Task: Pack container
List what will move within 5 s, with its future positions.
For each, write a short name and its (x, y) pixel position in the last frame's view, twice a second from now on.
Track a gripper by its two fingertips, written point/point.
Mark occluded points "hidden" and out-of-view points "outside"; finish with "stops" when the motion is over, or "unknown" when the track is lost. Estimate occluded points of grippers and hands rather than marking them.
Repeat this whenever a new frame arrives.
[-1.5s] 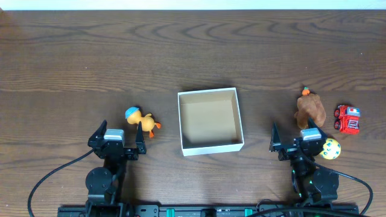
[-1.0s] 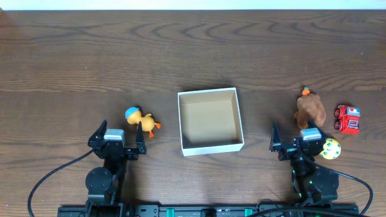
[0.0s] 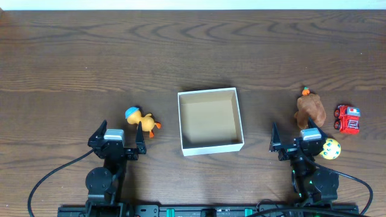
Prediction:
brown capybara plush: (310, 110) (310, 110) (310, 110) (310, 110) (310, 110) (310, 110) (310, 111) (261, 74) (227, 87) (200, 115) (203, 111)
robot's left gripper: (107, 120)/(139, 123) (111, 120)/(143, 123) (114, 122)/(144, 124) (94, 113)/(129, 112) (86, 109)/(120, 107) (87, 113)/(121, 111) stops
robot's right gripper: (273, 123)/(306, 119) (264, 127)/(294, 118) (259, 132)/(287, 125) (275, 106)/(309, 105) (276, 92)/(306, 99) (295, 101)/(324, 111) (307, 107)/(309, 108) (267, 69)/(270, 70) (201, 97)/(204, 96) (192, 109)/(197, 109) (187, 104)/(202, 104)

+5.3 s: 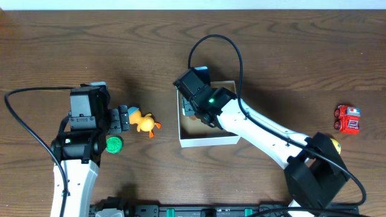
brown capybara plush: (203, 109) (204, 108) (206, 109) (208, 109) (208, 109) (208, 109) (208, 109) (202, 112) (192, 113) (191, 112) (190, 110)
robot's right gripper: (187, 99)/(207, 97) (184, 99)/(209, 96) (186, 97)/(208, 94) (209, 91)/(219, 90) (285, 90)/(305, 99) (293, 86)/(314, 97) (234, 91)/(234, 91) (206, 102)/(206, 102) (198, 99)/(198, 99) (206, 98)/(206, 98) (200, 118)/(200, 118)

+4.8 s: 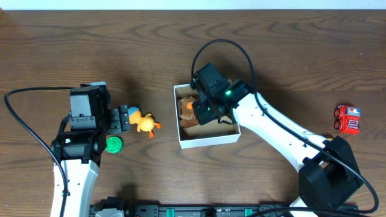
brown capybara plush: (191, 112) (190, 109) (190, 106) stops
robot's right gripper: (202, 113)/(202, 113) (199, 121)/(199, 121) (194, 110)/(194, 110) (211, 103)/(216, 101) (296, 99)/(315, 106) (334, 107)/(354, 127) (346, 95)/(370, 112) (344, 111)/(370, 126) (339, 113)/(362, 126) (335, 117)/(355, 129) (336, 120)/(354, 133)

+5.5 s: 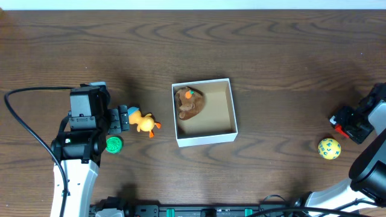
red toy fire truck: (346, 124) (341, 117) (281, 80) (217, 96) (214, 100) (215, 103) stops
robot's right gripper: (334, 123)/(350, 136) (328, 117)/(344, 129) (265, 86)/(284, 90) (205, 105)/(223, 102) (202, 103)/(225, 101) (208, 91)/(237, 89) (294, 112)/(325, 127) (316, 133)/(343, 156) (318, 140)/(341, 165) (323, 140)/(338, 163) (325, 142)/(335, 157)

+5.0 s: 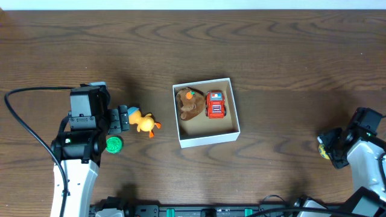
yellow ball with blue marks: (329, 148) (308, 134) (254, 98) (200, 108) (192, 116) (189, 127) stops
robot's left gripper: (87, 113)/(120, 111) (87, 113)/(120, 111) (87, 113)/(120, 111) (87, 113)/(120, 111) (87, 113)/(120, 111) (87, 113)/(120, 111) (87, 113)/(120, 111) (87, 113)/(120, 111) (105, 114)/(135, 108) (117, 131)/(137, 118) (133, 128)/(150, 116)
robot's right gripper: (326, 142)/(334, 156) (318, 129)/(322, 137) (244, 98)/(251, 99) (195, 112)/(203, 109) (183, 121)/(201, 112) (186, 114)/(206, 102) (200, 106)/(225, 97) (293, 86)/(319, 101) (305, 89)/(329, 108) stops

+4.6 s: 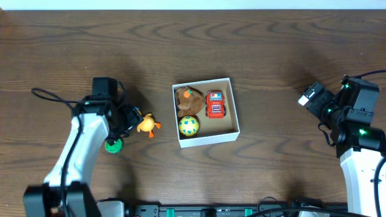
yellow toy duck with blue cap: (142, 121) (144, 120) (147, 118) (161, 118) (176, 117) (192, 117) (206, 120) (211, 123) (212, 125) stops
robot's left gripper: (120, 133)/(138, 119) (133, 128)/(150, 116) (140, 123)/(148, 117) (138, 110)/(140, 109) (171, 103)/(171, 103) (195, 113)/(195, 114) (203, 113)/(212, 123) (170, 97)/(192, 113) (99, 131)/(128, 126) (99, 146)/(124, 137) (104, 145)/(125, 138)

